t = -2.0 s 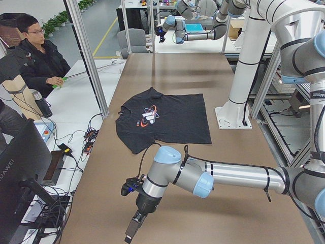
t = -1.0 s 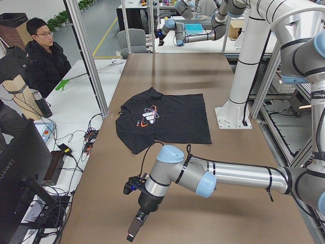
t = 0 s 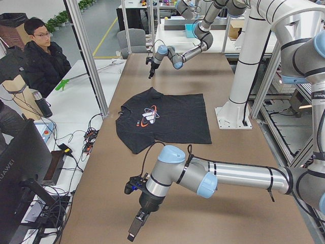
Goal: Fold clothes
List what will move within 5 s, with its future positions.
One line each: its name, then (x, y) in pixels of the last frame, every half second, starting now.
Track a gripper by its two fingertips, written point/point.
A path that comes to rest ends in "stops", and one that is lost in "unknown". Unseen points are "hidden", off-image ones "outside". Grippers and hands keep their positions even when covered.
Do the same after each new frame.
left gripper: (128, 239)/(133, 241) (128, 238)/(133, 240) (128, 236)/(133, 239) (128, 236)/(133, 239) (128, 236)/(133, 238) (128, 235)/(133, 238) (129, 234)/(133, 237) (130, 233)/(134, 236) (129, 210)/(133, 212) (128, 182)/(132, 184) (126, 154)/(131, 156)
right gripper: (149, 78)/(151, 79) (149, 83)/(151, 84) (149, 87)/(151, 88) (149, 88)/(151, 88) (150, 89)/(152, 89) (150, 90)/(152, 90) (149, 93)/(151, 93) (148, 97)/(149, 97) (150, 97)/(152, 97) (153, 98)/(155, 98) (156, 98)/(158, 98)

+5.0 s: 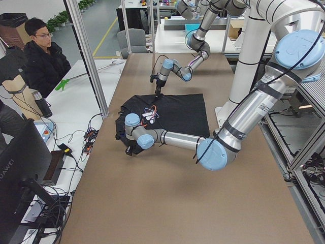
left gripper: (126, 154)/(131, 156) (127, 152)/(131, 153) (128, 150)/(132, 151) (129, 148)/(132, 149) (138, 131)/(141, 132) (143, 126)/(146, 127) (147, 122)/(150, 123) (156, 123)/(160, 124) (166, 125)/(170, 126) (176, 126)/(180, 127) (177, 126)/(181, 127)
right gripper: (156, 98)/(158, 98) (156, 98)/(158, 98) (156, 98)/(158, 98) (156, 99)/(158, 99) (158, 98)/(160, 98) (159, 97)/(161, 97) (162, 96)/(164, 96) (175, 96)/(177, 96) (188, 96)/(190, 96) (201, 96)/(203, 96) (202, 96)/(204, 96)

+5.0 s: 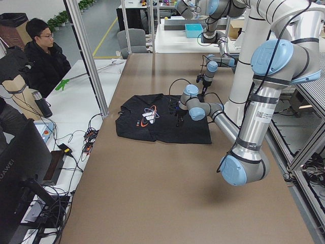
black printed T-shirt: (164, 119) (164, 119) (164, 119) (164, 118) (164, 118) (164, 118) (164, 118) (167, 117) (166, 116) (162, 117) (155, 116)
left gripper: (177, 126)/(181, 127) (186, 130)/(190, 131) (196, 134)/(200, 135) (206, 137)/(210, 138) (210, 142)/(213, 142) (211, 143)/(214, 143) (211, 141)/(213, 141) (212, 135)/(214, 135) (207, 129)/(209, 129) (196, 125)/(198, 125) (172, 125)/(174, 125)
right gripper: (202, 96)/(204, 96) (202, 95)/(204, 95) (202, 93)/(204, 93) (202, 92)/(204, 92) (202, 92)/(204, 92) (203, 92)/(204, 92) (203, 92)/(204, 92) (205, 88)/(206, 88) (200, 86)/(202, 86) (190, 84)/(191, 84) (173, 78)/(174, 78)

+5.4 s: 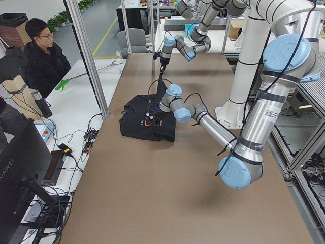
black printed T-shirt: (150, 116) (149, 116) (148, 116) (148, 117) (147, 117) (147, 117) (147, 117) (147, 117) (149, 116) (152, 115) (166, 112)
left gripper: (155, 126)/(157, 126) (143, 129)/(145, 129) (131, 132)/(134, 132) (128, 135)/(131, 136) (125, 138)/(129, 139) stops
right gripper: (160, 74)/(162, 74) (152, 80)/(153, 80) (144, 85)/(145, 85) (142, 85)/(144, 86) (140, 85)/(142, 86) (149, 88)/(151, 89) (158, 91)/(160, 92) (167, 95)/(169, 96) (172, 92)/(174, 93) (177, 89)/(178, 89) (195, 89)/(196, 89)

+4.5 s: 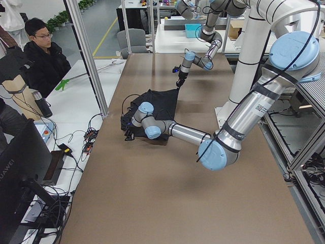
black printed T-shirt: (152, 115) (168, 112) (182, 108) (183, 108) (185, 109) (186, 109) (186, 109) (185, 109) (185, 109) (184, 110) (176, 112)
left gripper: (125, 140)/(130, 140) (126, 140)/(131, 140) (128, 139)/(133, 140) (147, 138)/(151, 139) (166, 137)/(170, 137) (176, 137)/(180, 137) (176, 137)/(180, 136) (176, 136)/(179, 136) (175, 136)/(178, 136) (172, 135)/(175, 135) (157, 131)/(159, 132)
right gripper: (177, 89)/(179, 89) (196, 89)/(198, 89) (213, 89)/(215, 89) (205, 90)/(207, 90) (197, 92)/(199, 92) (192, 92)/(194, 92) (190, 92)/(192, 92) (189, 92)/(191, 92) (189, 92)/(191, 92) (188, 92)/(190, 92) (185, 93)/(187, 93)

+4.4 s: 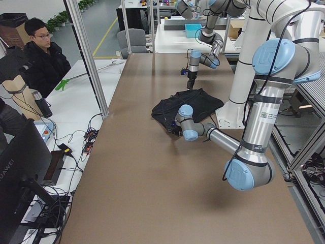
black printed T-shirt: (185, 109) (177, 112) (169, 114) (163, 116) (163, 116) (164, 116) (164, 116) (164, 116) (164, 116) (169, 115) (174, 114)
left gripper: (175, 135)/(177, 136) (159, 132)/(161, 132) (144, 128)/(146, 129) (130, 126)/(133, 126) (133, 131)/(137, 131) (136, 135)/(140, 135) stops
right gripper: (188, 91)/(190, 91) (186, 93)/(188, 93) (183, 94)/(185, 95) (181, 96)/(183, 97) (185, 103)/(188, 103) (189, 108)/(193, 108) (191, 108)/(193, 108) (192, 108)/(194, 108) (192, 104)/(194, 104) (195, 103)/(197, 103) (197, 103)/(199, 103)

